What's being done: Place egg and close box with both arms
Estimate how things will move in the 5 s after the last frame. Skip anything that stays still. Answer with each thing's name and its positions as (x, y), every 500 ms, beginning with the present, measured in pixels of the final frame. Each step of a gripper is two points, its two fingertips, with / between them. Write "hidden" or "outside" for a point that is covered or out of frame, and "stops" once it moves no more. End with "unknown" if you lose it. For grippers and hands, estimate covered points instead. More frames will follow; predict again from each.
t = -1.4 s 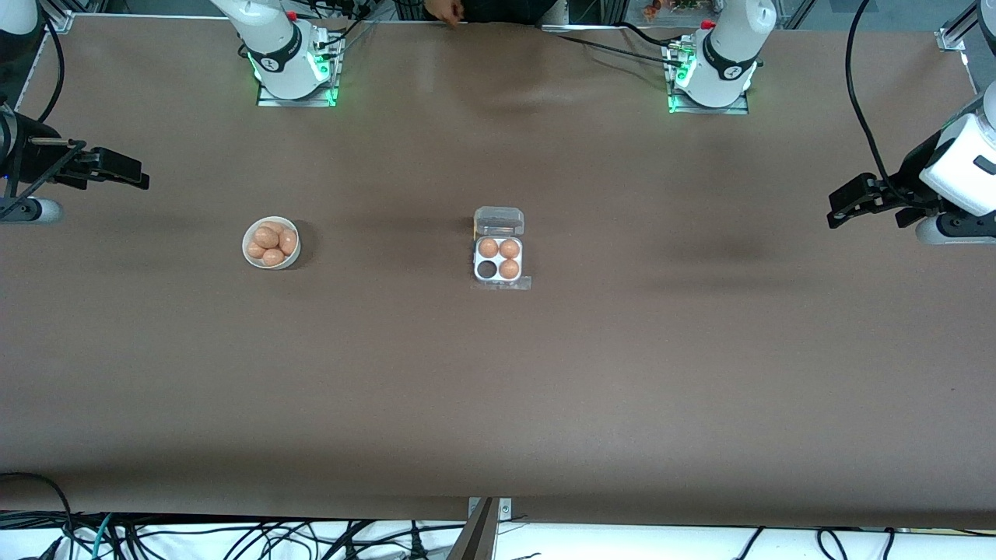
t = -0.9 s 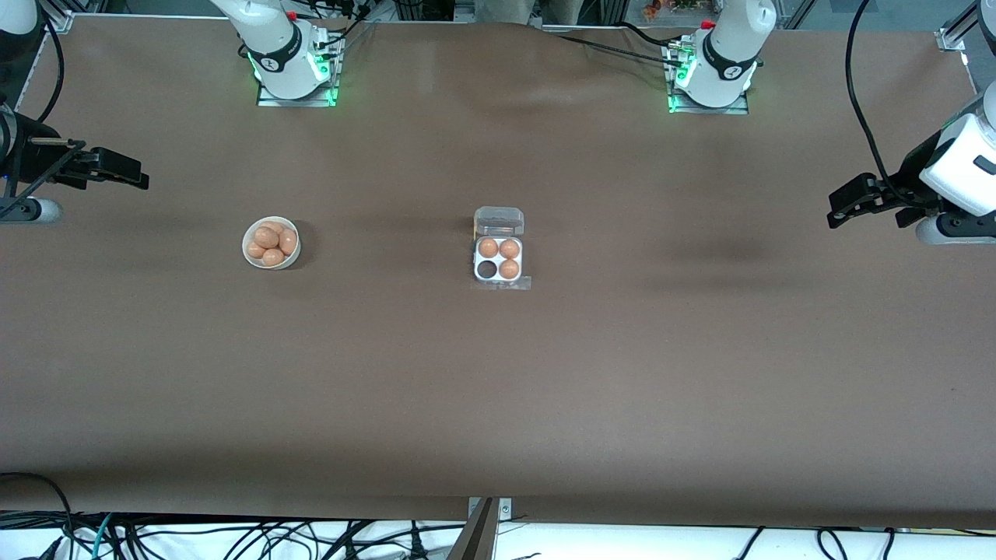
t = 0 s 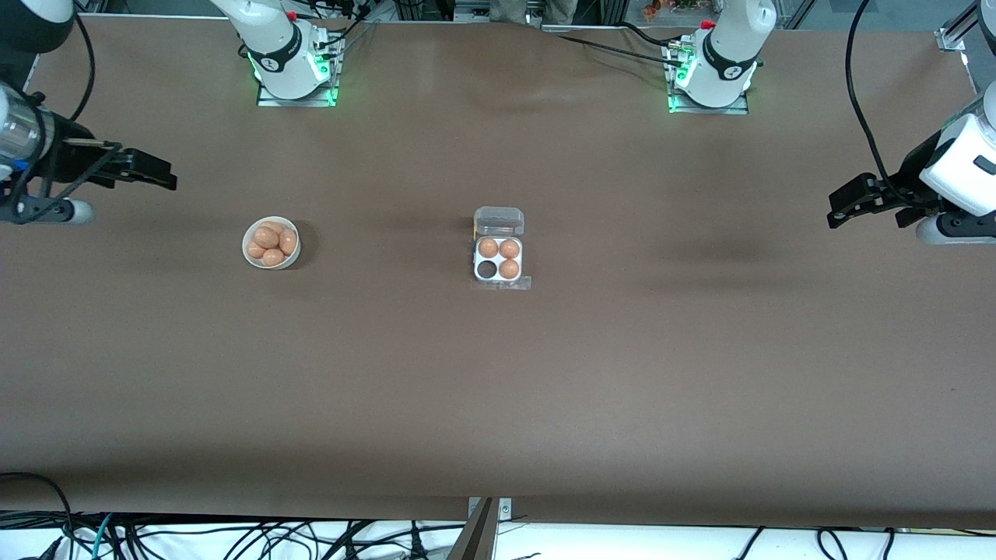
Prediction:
brown egg: (266, 238) (266, 238) (266, 238) (266, 238) (266, 238) (266, 238) (262, 241) (259, 242) (233, 232) (178, 205) (258, 231)
robot's right gripper: (116, 182)/(172, 184) (162, 189)/(215, 192) (203, 205)/(248, 204) (224, 222)/(266, 220) (240, 234)/(279, 232) (243, 233)/(282, 230) (249, 234)/(269, 232) (249, 234)/(268, 233) (222, 225)/(243, 223) (163, 194)/(188, 193) (203, 213)/(230, 215)

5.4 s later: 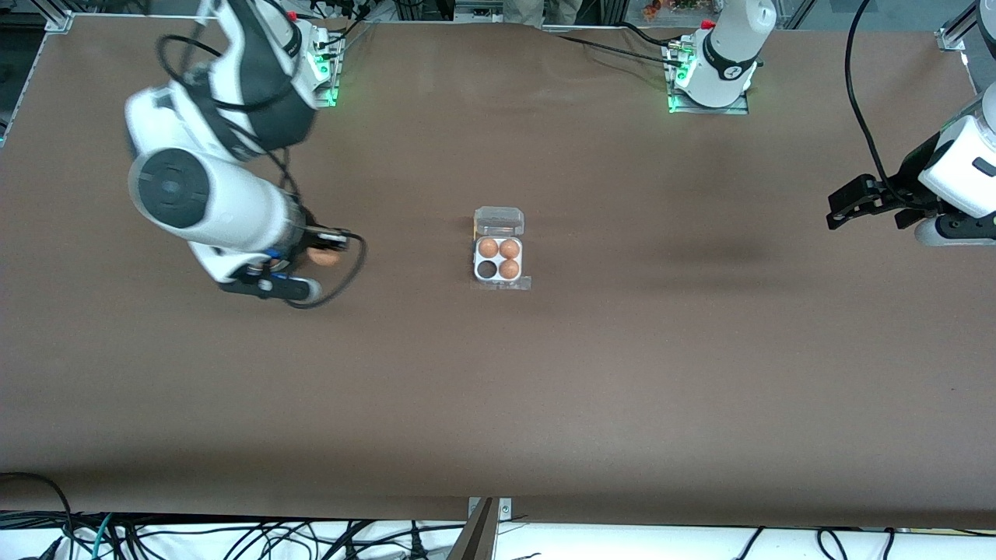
brown egg: (324, 254) (378, 259) (433, 264) (484, 269) stops
robot's left gripper: (831, 223)/(895, 222) (830, 223)/(894, 222) (794, 223)/(857, 226) (739, 220)/(790, 228) (674, 219)/(721, 226) (627, 207)/(663, 215) (602, 198)/(606, 199) (546, 175)/(548, 176) (514, 166)/(516, 166) (503, 185)/(503, 185) (500, 230)/(502, 230)
robot's right gripper: (314, 242)/(339, 245) (412, 258)/(435, 261) (463, 252)/(485, 255) (473, 257)/(493, 261) (475, 260)/(495, 263) (466, 258)/(505, 266) (428, 257)/(472, 264) (318, 246)/(366, 250) (186, 211)/(239, 214) (99, 192)/(153, 190) (100, 189)/(154, 184)

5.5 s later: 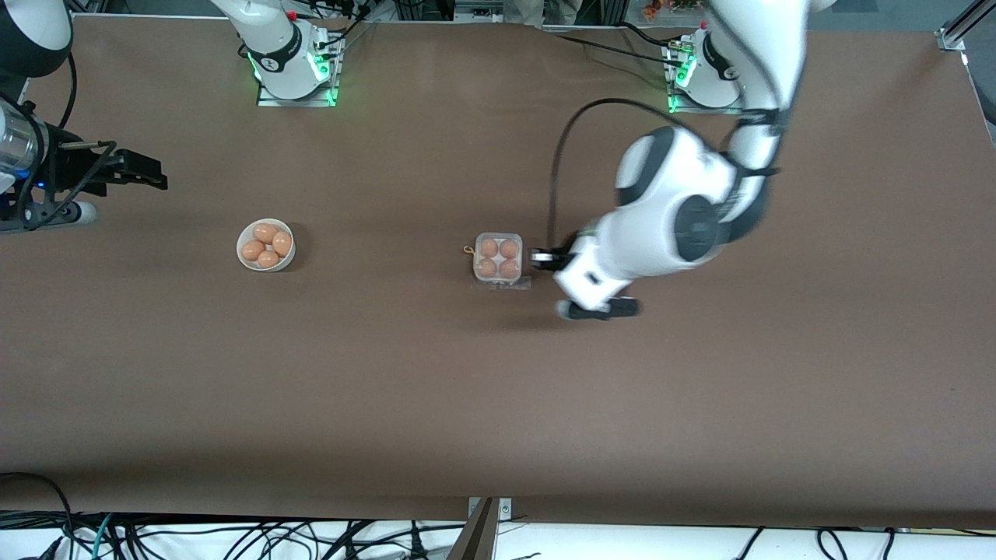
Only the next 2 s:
robot's left gripper: (532, 264)/(551, 264) (666, 294)/(722, 288) (758, 299)/(818, 297) (880, 269)/(955, 268) (877, 245)/(946, 246)

